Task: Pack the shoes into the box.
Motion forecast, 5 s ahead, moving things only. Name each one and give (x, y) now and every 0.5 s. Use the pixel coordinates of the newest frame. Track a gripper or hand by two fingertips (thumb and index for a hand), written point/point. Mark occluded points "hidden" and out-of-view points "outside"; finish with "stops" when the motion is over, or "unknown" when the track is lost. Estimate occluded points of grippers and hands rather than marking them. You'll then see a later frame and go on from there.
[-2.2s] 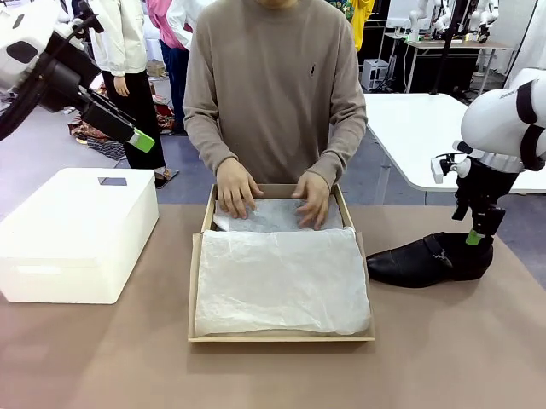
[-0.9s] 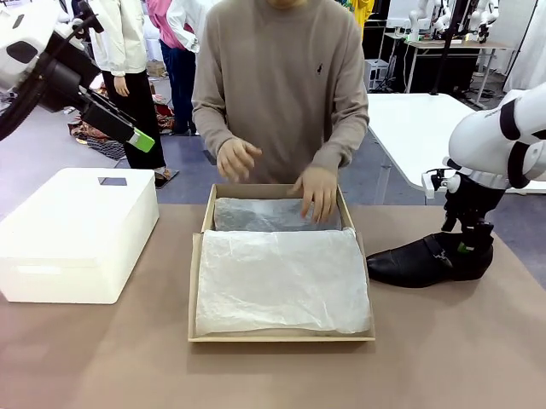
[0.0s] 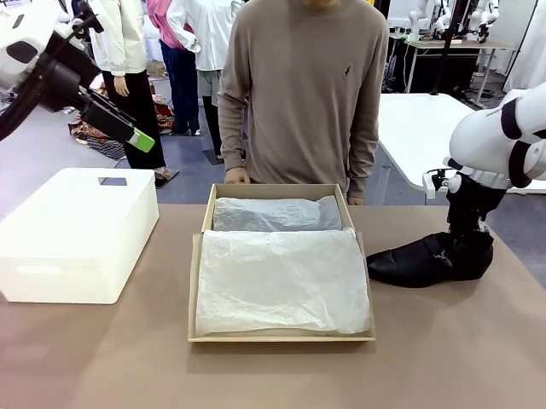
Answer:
black leather shoe: (434, 260) (436, 260) (446, 236) (443, 201) (436, 181) (435, 180) (427, 170) (419, 165) (411, 169) (405, 169) (385, 166)
robot's right gripper: (450, 243)/(454, 251) (453, 246)/(454, 247) (466, 227)/(466, 228) (468, 191)/(469, 192) (462, 175)/(462, 176) (463, 176)/(463, 177) (452, 163)/(452, 163) (447, 164)/(446, 165) (435, 169)/(434, 170) (435, 170)/(433, 170) (407, 165)/(405, 164)

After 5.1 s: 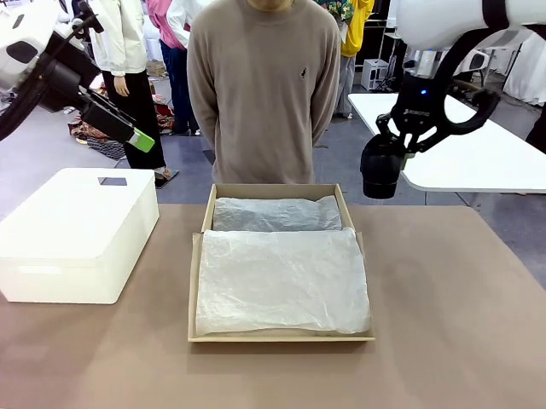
black leather shoe: (381, 165) (372, 168) (368, 168) (364, 168) (334, 172) (305, 179) (292, 181) (288, 186) (285, 192) (282, 197) (278, 201)
robot's right gripper: (402, 167)/(400, 167) (382, 182)/(380, 181) (387, 179)/(385, 179) (376, 171)/(374, 170) (333, 175)/(332, 174) (288, 185)/(287, 183) (280, 187)/(279, 186) (281, 186)/(280, 185) (267, 192)/(267, 191) (257, 202)/(257, 200) (253, 204)/(253, 203)

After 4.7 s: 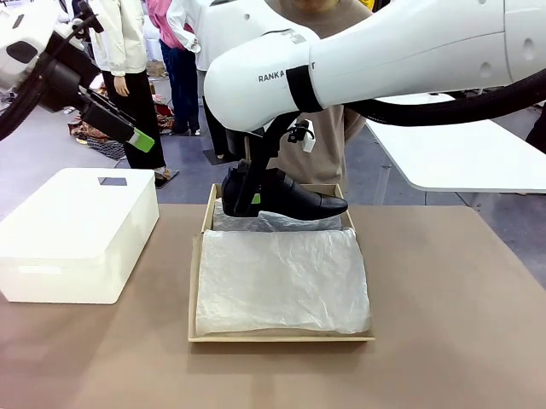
black leather shoe: (280, 196) (277, 204) (275, 210) (273, 216) (271, 222) (271, 231) stops
white tissue paper: (282, 282) (282, 282) (282, 282) (282, 282) (281, 279) (276, 265) (274, 259) stops
hand on the left: outside outside outside outside outside outside outside outside outside (248, 163)/(241, 176) (252, 188)/(245, 202)
robot's right gripper: (256, 201)/(256, 200) (252, 207)/(252, 206) (251, 214)/(252, 212) (248, 222)/(248, 220) (247, 228)/(247, 227) (247, 221)/(248, 209) (246, 206)/(249, 181) (246, 207)/(250, 179) (250, 194)/(244, 167) (304, 169)/(270, 150) (354, 157)/(305, 157)

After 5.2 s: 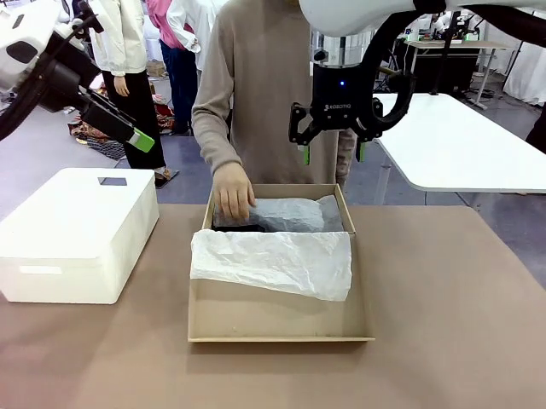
black leather shoe: (271, 234) (271, 234) (272, 221) (285, 205) (274, 225) (276, 232) (276, 233) hidden hidden hidden hidden
white tissue paper: (274, 259) (274, 259) (275, 262) (276, 263) (276, 263) (276, 263) (276, 263) (278, 207) (278, 203) (278, 213) (278, 216)
hand on the left: (255, 205)/(247, 219) (254, 223)/(251, 229) (253, 203)/(250, 210) (273, 193)/(269, 202) (266, 225)/(261, 234) (268, 221)/(259, 231) (269, 256)/(253, 292) (274, 183)/(271, 196) (269, 177)/(264, 188) (263, 189)/(250, 202) (254, 192)/(241, 203)
hand on the right: outside (308, 147)/(308, 156) (272, 189)/(276, 209) (271, 187)/(278, 204) (270, 187)/(281, 207) (278, 190)/(283, 203) (278, 181)/(281, 195) (309, 154)/(319, 162) (304, 157)/(316, 173) (290, 168)/(304, 194) (299, 180)/(311, 203)
robot's right gripper: (358, 160)/(309, 162) (356, 160)/(307, 161) (375, 147)/(331, 154) (399, 140)/(375, 154) (407, 150)/(397, 165) (406, 150)/(395, 165) (411, 143)/(402, 159) (423, 136)/(424, 154) (430, 142)/(436, 161) stops

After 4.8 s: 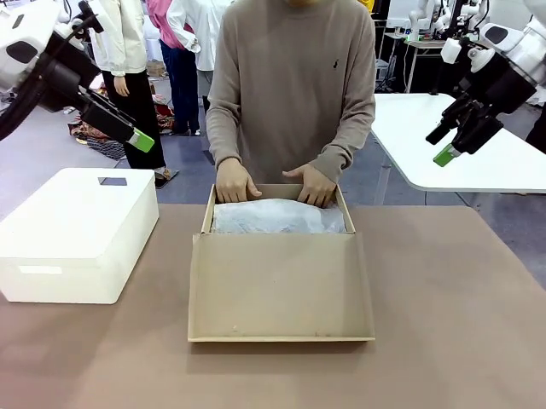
hand on the left: (260, 194)/(245, 207) (245, 187)/(236, 196) (236, 183)/(231, 189) outside outside outside outside outside outside outside outside
hand on the right: (283, 174)/(299, 203) (323, 189)/(331, 203) (346, 198)/(350, 203) outside outside outside outside outside outside outside outside
robot's right gripper: (431, 143)/(437, 162) (430, 145)/(436, 163) (427, 154)/(430, 163) (427, 161)/(427, 162) (424, 190)/(425, 191) (423, 214)/(423, 214) (422, 214)/(422, 214) (408, 221)/(409, 221) (398, 235)/(399, 235) (385, 253)/(386, 253) (380, 262)/(381, 262)

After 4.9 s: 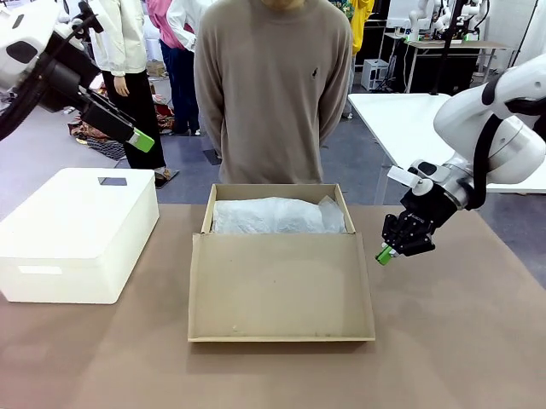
cardboard shoebox with hinged lid: (280, 267) (280, 267) (280, 267) (280, 267) (278, 267) (276, 267) (276, 267) (276, 265) (276, 252) (276, 239) (276, 219)
robot's right gripper: (380, 262)/(381, 262) (380, 262)/(380, 263) (374, 272)/(374, 272) (368, 283)/(368, 283) (363, 285)/(363, 285) (362, 288)/(363, 288) (359, 290)/(359, 290) (355, 294)/(356, 294) (353, 275)/(354, 275) (351, 253)/(351, 253) (355, 236)/(355, 236)

